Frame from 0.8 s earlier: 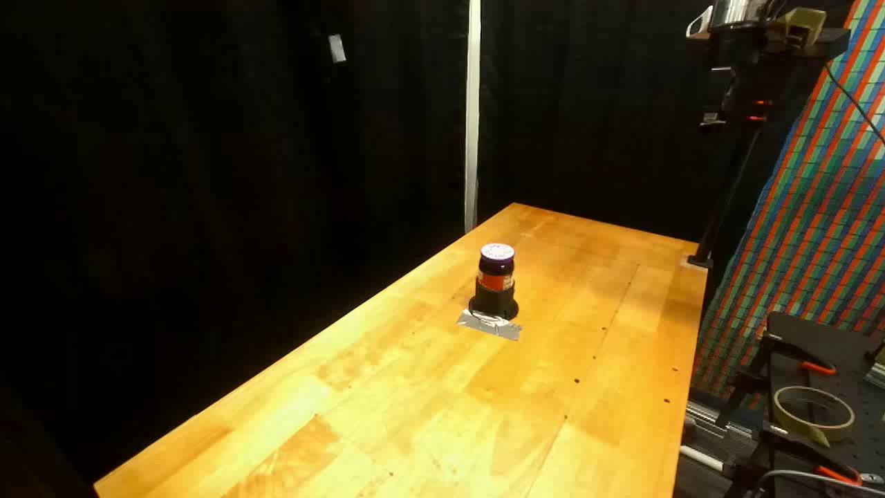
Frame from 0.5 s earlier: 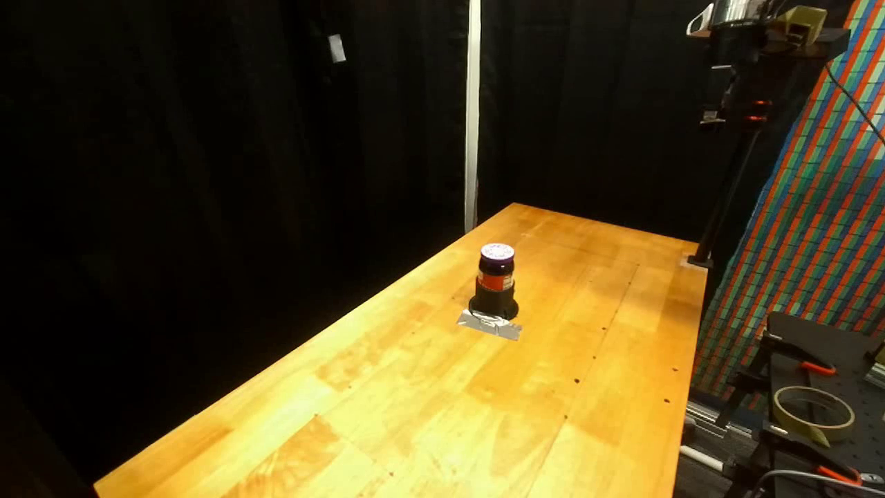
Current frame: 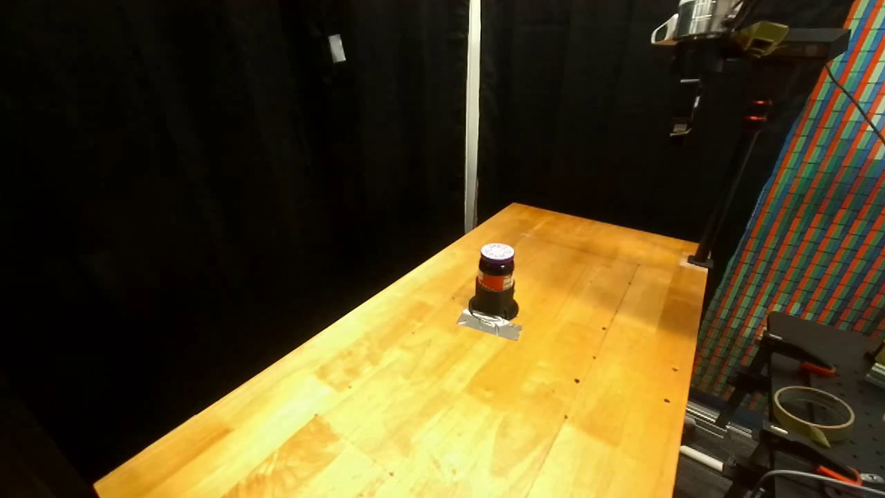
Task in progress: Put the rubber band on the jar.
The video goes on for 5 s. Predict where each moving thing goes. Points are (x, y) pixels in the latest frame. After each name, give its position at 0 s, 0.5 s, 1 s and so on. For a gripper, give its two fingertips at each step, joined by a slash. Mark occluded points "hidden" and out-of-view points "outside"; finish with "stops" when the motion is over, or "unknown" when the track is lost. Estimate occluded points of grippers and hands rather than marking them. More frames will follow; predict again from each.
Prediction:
thin pale rubber band: (680, 131) (595, 153) (547, 185) (504, 217) (491, 231) (482, 243) (481, 251) (481, 252) (484, 254) (487, 256) (493, 259)
gripper: (682, 142)/(678, 147) (594, 162)/(591, 172) (538, 195)/(527, 205) (513, 215)/(498, 230) (496, 225)/(482, 241) (490, 238)/(477, 255) (489, 247)/(477, 264) (490, 248)/(478, 265) (489, 246)/(478, 263) (492, 249)/(483, 266) (508, 257)/(501, 276)

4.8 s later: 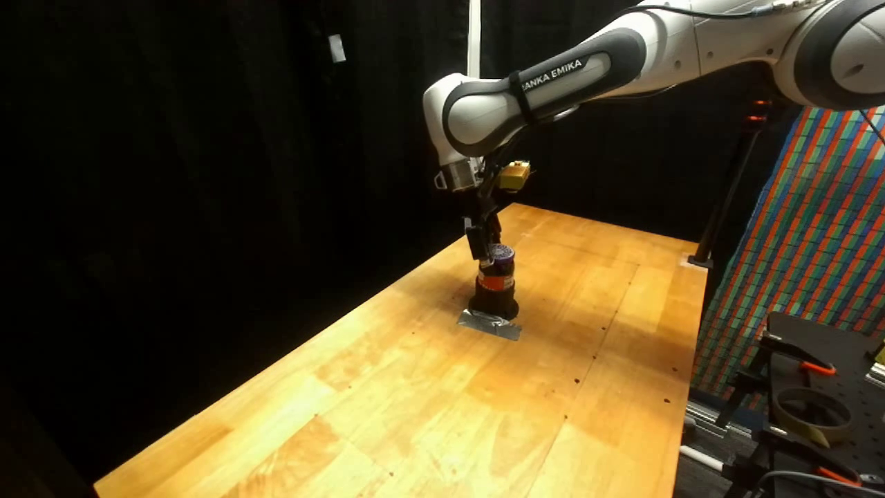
thin pale rubber band: (489, 257) (498, 262) (506, 266) (512, 269) (517, 271) (516, 269) (516, 266) (511, 264) (497, 264) stops
gripper: (500, 256)/(493, 274) (524, 255)/(519, 275) (529, 267)/(526, 281) (533, 283)/(532, 288) (542, 285)/(540, 291) (543, 271)/(541, 276) (540, 273)/(538, 279) (541, 260)/(538, 265) (531, 242)/(528, 248) (538, 224)/(535, 229) (578, 213)/(575, 220)

